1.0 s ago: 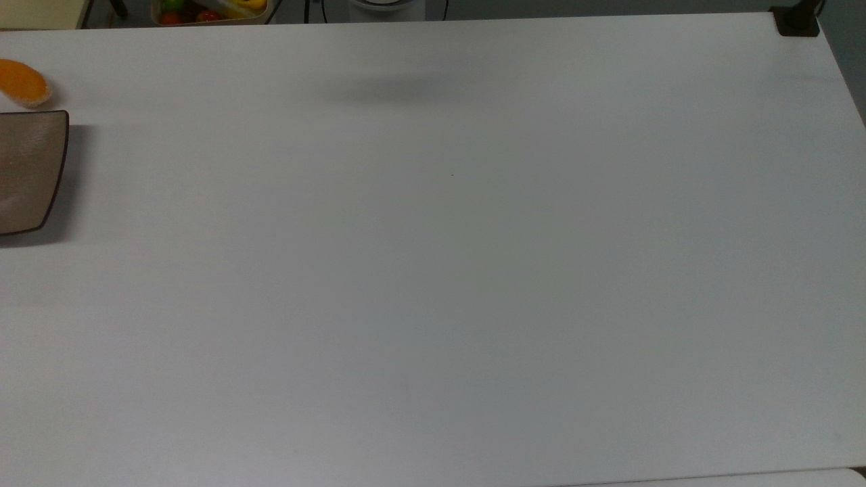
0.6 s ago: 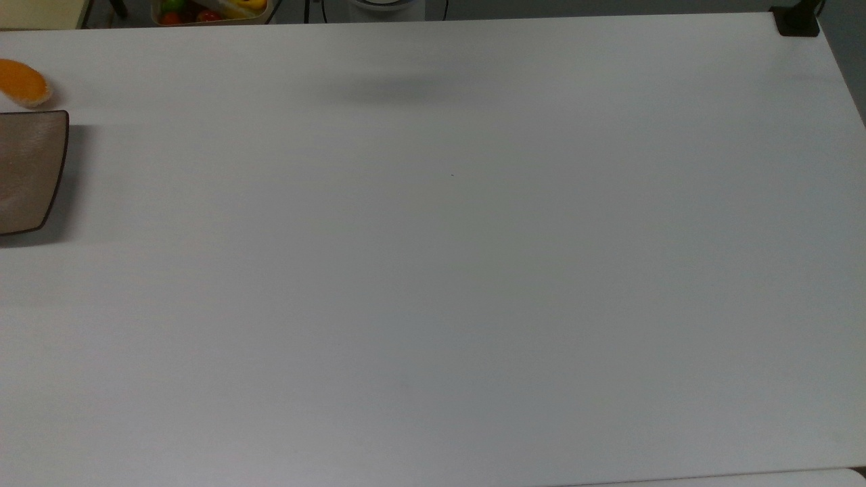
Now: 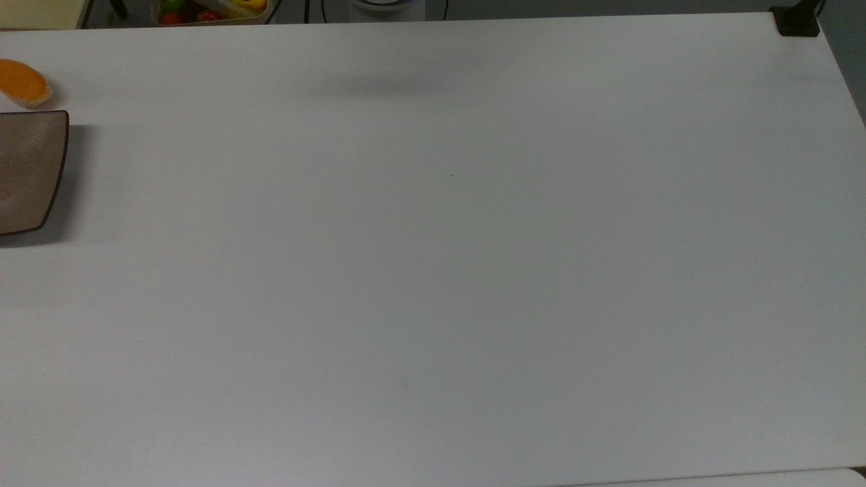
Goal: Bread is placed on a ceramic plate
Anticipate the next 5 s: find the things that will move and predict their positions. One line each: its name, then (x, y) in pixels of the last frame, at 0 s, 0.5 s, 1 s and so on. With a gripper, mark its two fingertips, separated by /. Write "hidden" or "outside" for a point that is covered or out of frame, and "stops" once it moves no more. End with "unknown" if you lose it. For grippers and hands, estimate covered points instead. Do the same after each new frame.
gripper: (225, 3)/(296, 6) (153, 7)/outside (70, 5)/outside (33, 10)/outside (24, 42)/(79, 24) (13, 62)/(68, 45) (3, 78)/(56, 60) (1, 83)/(52, 66) (10, 84)/(37, 74) (10, 84)/(34, 75) (6, 76)/(26, 70)

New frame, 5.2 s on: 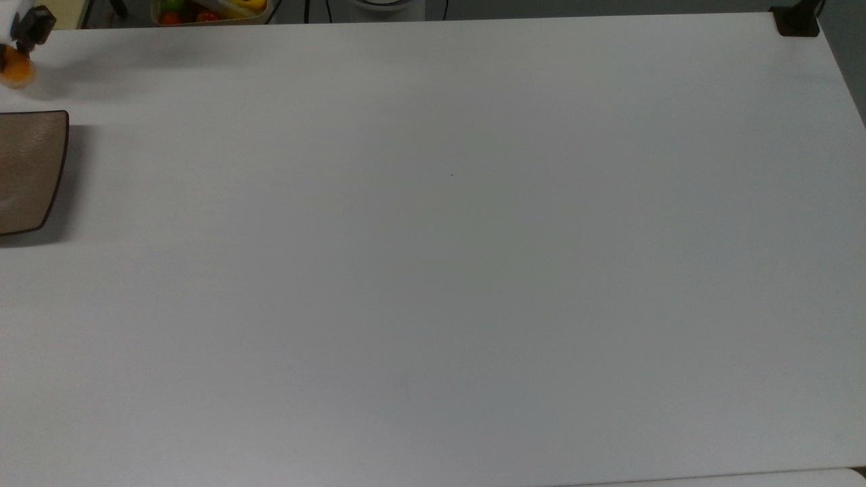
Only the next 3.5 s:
orange-topped bread roll: (9, 64) (7, 72) (1, 115) (4, 148) (5, 159) stops
gripper: (3, 65)/(23, 59) outside/(20, 72) outside/(4, 109) outside/(28, 125) outside/(27, 118) outside/(66, 58) (104, 3)/(174, 3) (218, 19)/(289, 24)

